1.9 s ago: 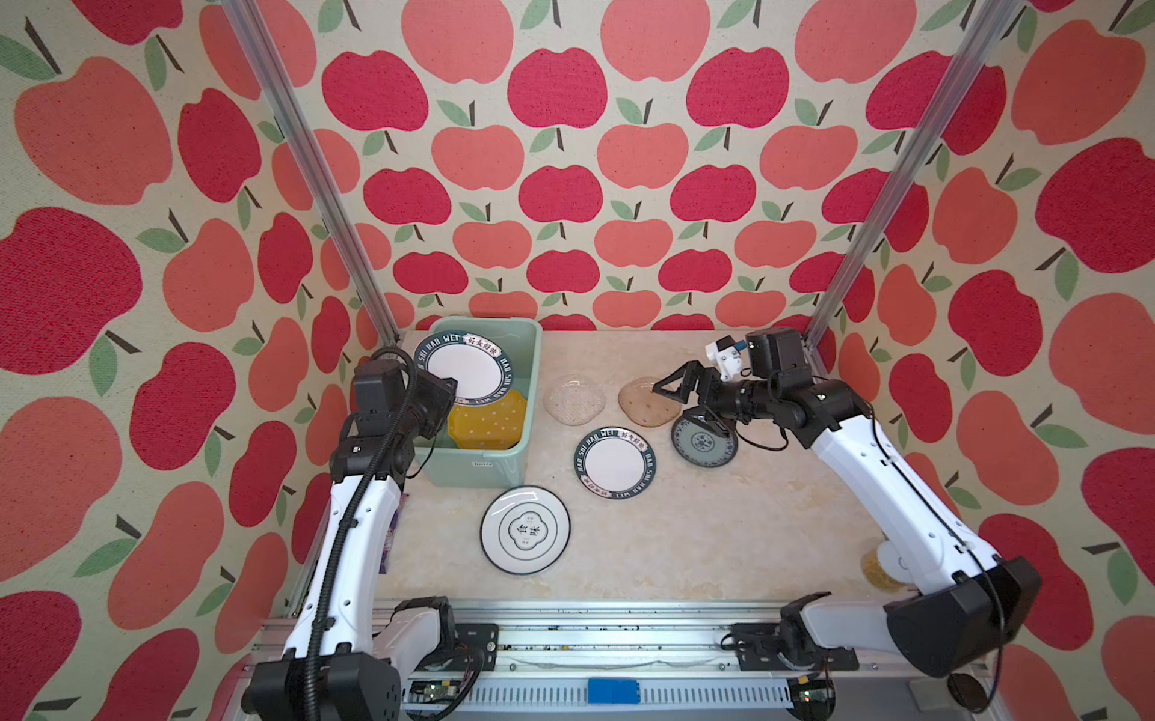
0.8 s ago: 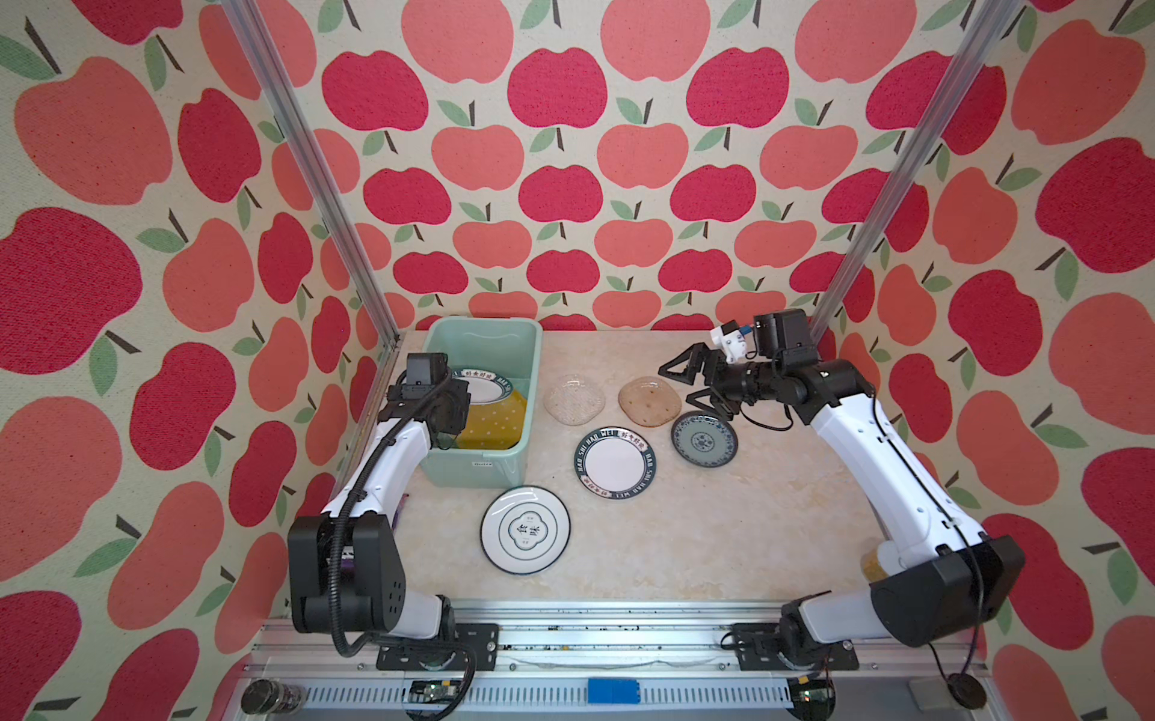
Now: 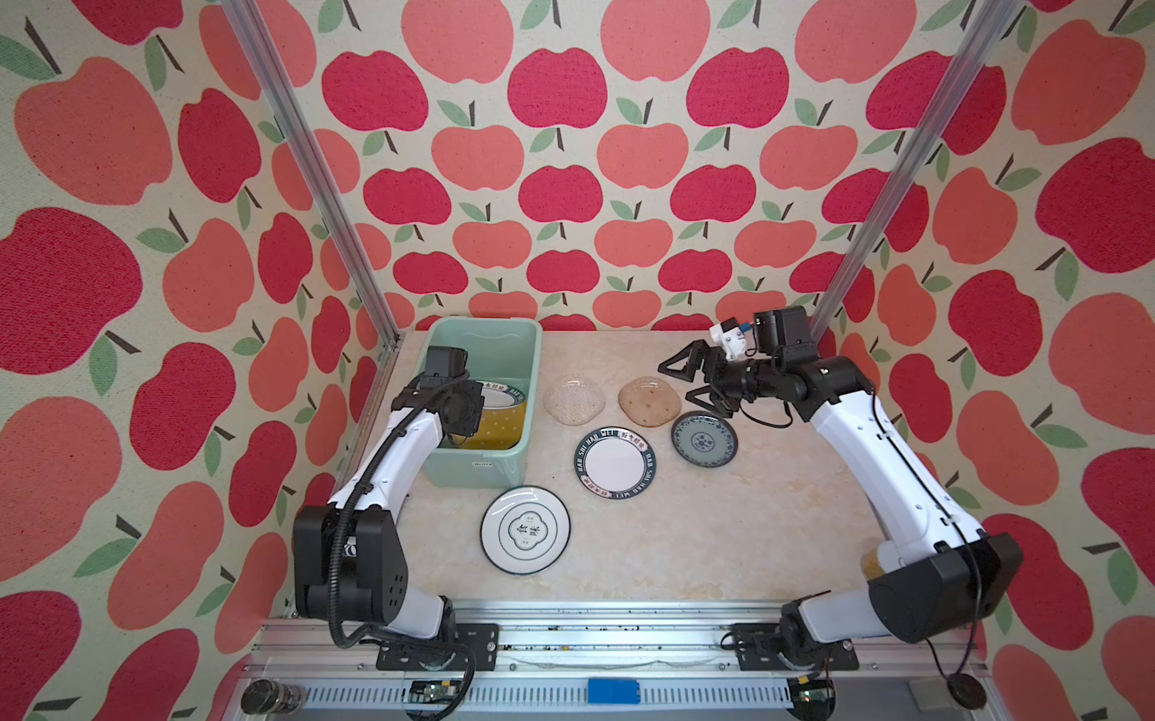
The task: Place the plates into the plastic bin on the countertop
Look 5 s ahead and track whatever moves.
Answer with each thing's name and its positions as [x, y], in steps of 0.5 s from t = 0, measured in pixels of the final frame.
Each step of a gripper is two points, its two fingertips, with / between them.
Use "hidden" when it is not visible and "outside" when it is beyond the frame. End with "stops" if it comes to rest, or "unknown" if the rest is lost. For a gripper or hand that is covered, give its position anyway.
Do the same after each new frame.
left gripper: [471, 404]/[471, 411] [475, 411]/[475, 418] [476, 418]/[476, 425] [479, 428]/[479, 435] [482, 433]/[482, 440] [486, 431]/[484, 443] [499, 402]/[483, 443] [487, 378]/[466, 435] [506, 355]/[500, 398] [538, 381]/[534, 419] [573, 431]/[562, 471]
right gripper: [659, 368]/[686, 397] [661, 366]/[688, 395] [661, 366]/[688, 395] [662, 366]/[690, 395] [664, 366]/[691, 395] [664, 366]/[691, 395] [666, 366]/[693, 395] [669, 366]/[696, 395] [664, 391]/[697, 417] [661, 416]/[696, 441] [659, 441]/[695, 465]

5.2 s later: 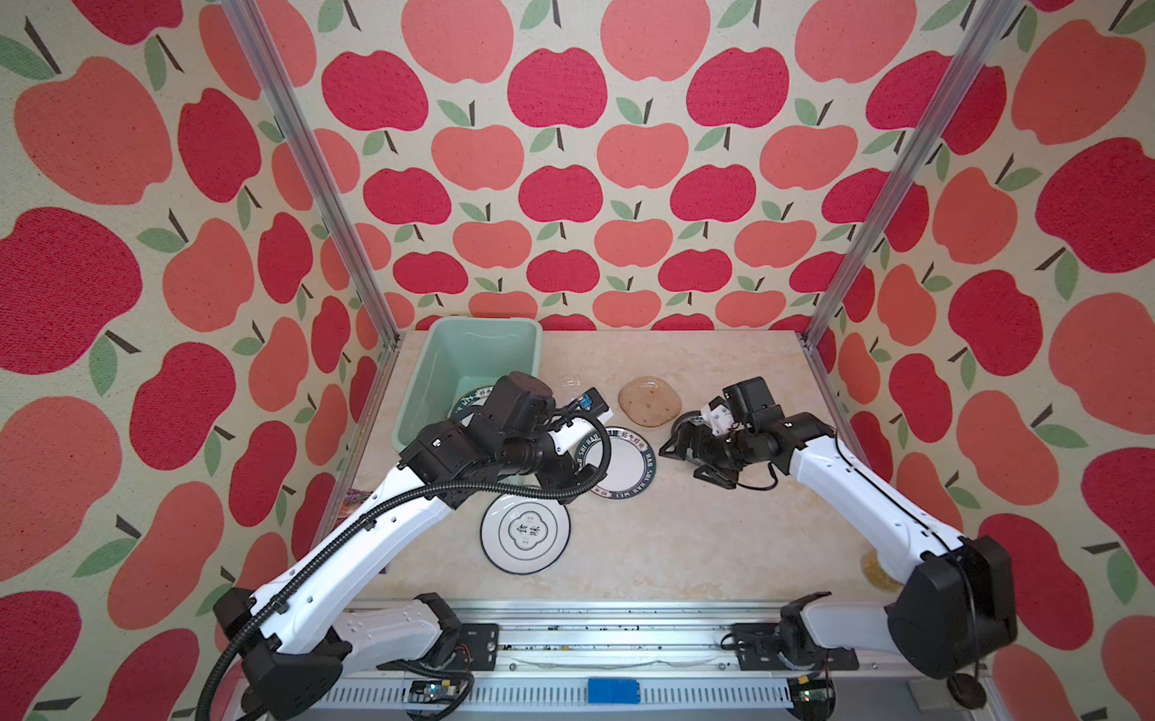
white plate with thin black rim: [525, 530] [525, 530] [525, 530] [523, 531] [519, 532] [510, 525] [528, 527] [582, 479] [605, 435] [596, 418] [582, 407]
left gripper: [587, 451]/[574, 492] [577, 470]/[554, 510] [554, 480]/[518, 522] [547, 505]/[516, 541] [546, 511]/[515, 546] [548, 507]/[518, 543] [555, 487]/[524, 524] [553, 447]/[540, 466] [550, 416]/[548, 424] [550, 408]/[548, 415] [549, 406]/[547, 412]
right gripper: [659, 451]/[695, 474] [605, 474]/[634, 491] [564, 496]/[587, 509] [549, 499]/[568, 511] [547, 502]/[560, 511] [549, 506]/[555, 512] [566, 501]/[570, 507] [621, 460]/[624, 465] [648, 424]/[650, 430] [641, 409]/[643, 415] [629, 398]/[630, 404]

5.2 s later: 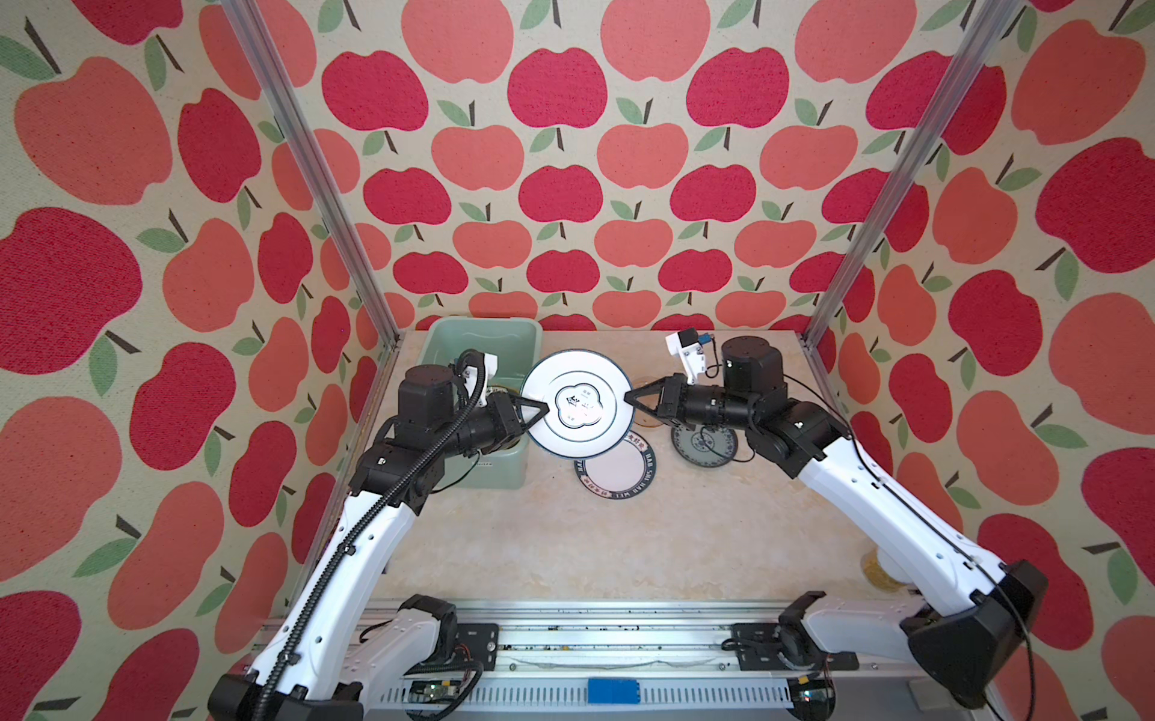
white plate with thin black rim: [577, 404] [574, 406] [509, 362] [482, 360] [472, 364] [482, 377] [484, 387] [485, 399] [485, 404] stops
left gripper: [549, 406]/[547, 411] [543, 406]/[541, 411] [485, 375]/[484, 380] [464, 373]/[463, 379] [459, 376]/[459, 383] [474, 388]/[474, 395] [481, 401]/[481, 408] [486, 414]/[486, 422] [487, 422]/[487, 430] [489, 430]/[489, 437] [492, 430]/[490, 441]
right gripper: [624, 395]/[626, 400] [619, 389]/[626, 402] [653, 364]/[686, 395] [648, 358]/[669, 383] [649, 351]/[661, 374] [656, 346]/[667, 371] stops

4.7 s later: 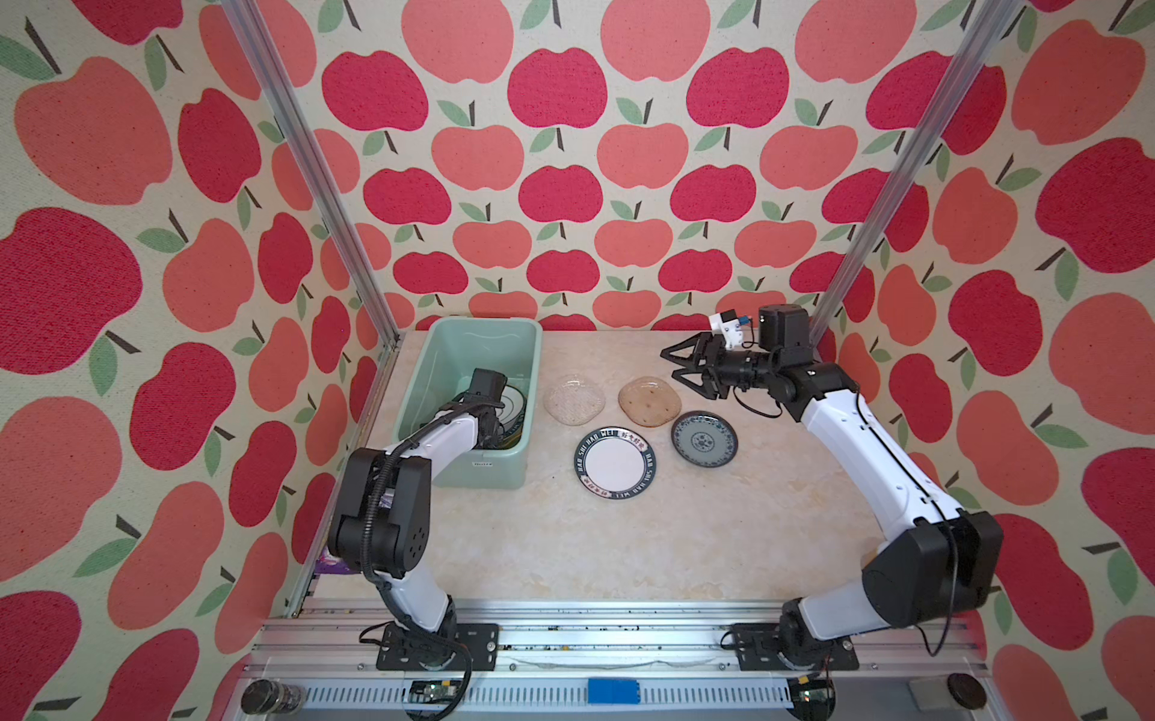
left gripper: [491, 433]/[491, 440] [493, 429]/[489, 442] [491, 416]/[484, 440] [487, 387]/[472, 430] [492, 374]/[475, 424] [539, 370]/[535, 406] [600, 443]/[577, 482] [615, 467]/[586, 499] [616, 473]/[588, 502] [613, 476]/[585, 503] [603, 456]/[581, 481]
right gripper: [661, 351]/[673, 375] [662, 351]/[675, 375] [664, 351]/[677, 375] [671, 369]/[687, 392] [674, 382]/[692, 403] [668, 425]/[692, 443] [661, 452]/[685, 469] [650, 458]/[669, 470] [641, 460]/[655, 470] [644, 462]/[650, 468] [653, 448]/[656, 453]

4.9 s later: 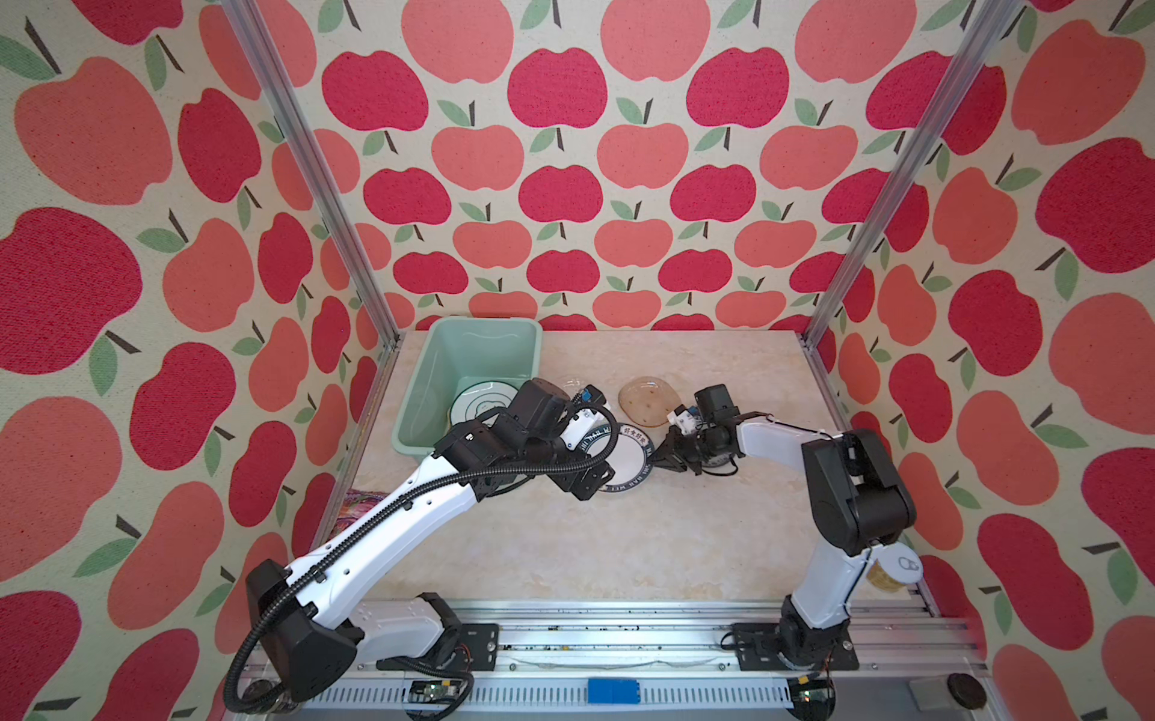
white plate with green lettered rim: [614, 456] [626, 410] [620, 388] [608, 381] [598, 387] [573, 377] [489, 361] [486, 378] [483, 395] [480, 410] [484, 413]
left gripper: [612, 470]/[585, 499] [579, 418]/[569, 432] [568, 388]/[565, 398] [566, 374]/[564, 382] [561, 376]/[559, 382] [537, 374]/[535, 379] [460, 379]/[459, 386] [461, 394]/[460, 402] [461, 410]/[461, 417] [463, 424]/[463, 431] [467, 429]/[467, 436]
right gripper: [648, 460]/[652, 465] [666, 414]/[669, 419] [664, 393]/[666, 398] [653, 385]/[656, 391] [643, 388]/[648, 396] [639, 375]/[651, 390] [649, 355]/[662, 373] [646, 355]/[659, 372] stops

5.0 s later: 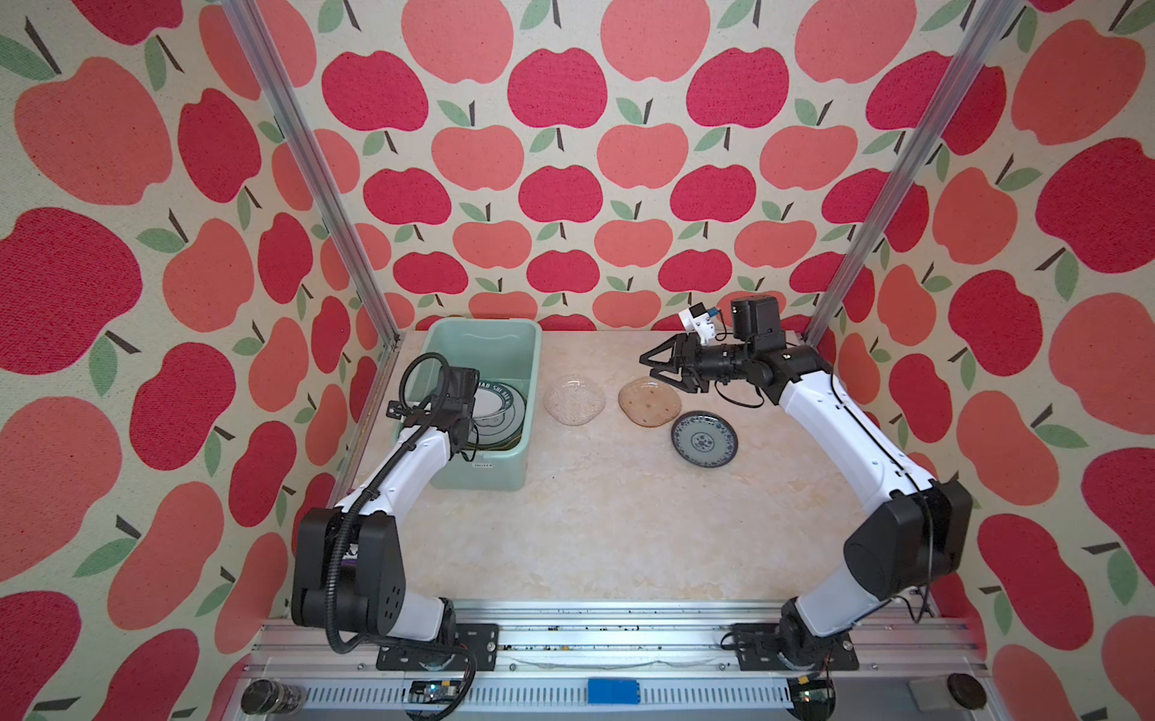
left gripper: [467, 429]/[467, 436] [476, 433]/[476, 440] [478, 434]/[478, 442] [483, 434]/[483, 442] [485, 434]/[485, 442] [489, 430]/[484, 443] [485, 408]/[474, 442] [489, 373]/[473, 426] [590, 380]/[581, 415] [656, 452]/[628, 475] [680, 478]/[650, 496]
right gripper: [641, 357]/[652, 373] [646, 359]/[657, 375] [648, 359]/[659, 375] [649, 357]/[660, 375] [651, 357]/[662, 373] [652, 357]/[662, 373] [654, 361]/[667, 377] [671, 367]/[687, 383] [716, 405]/[736, 424] [734, 450]/[752, 469] [733, 460]/[751, 478]

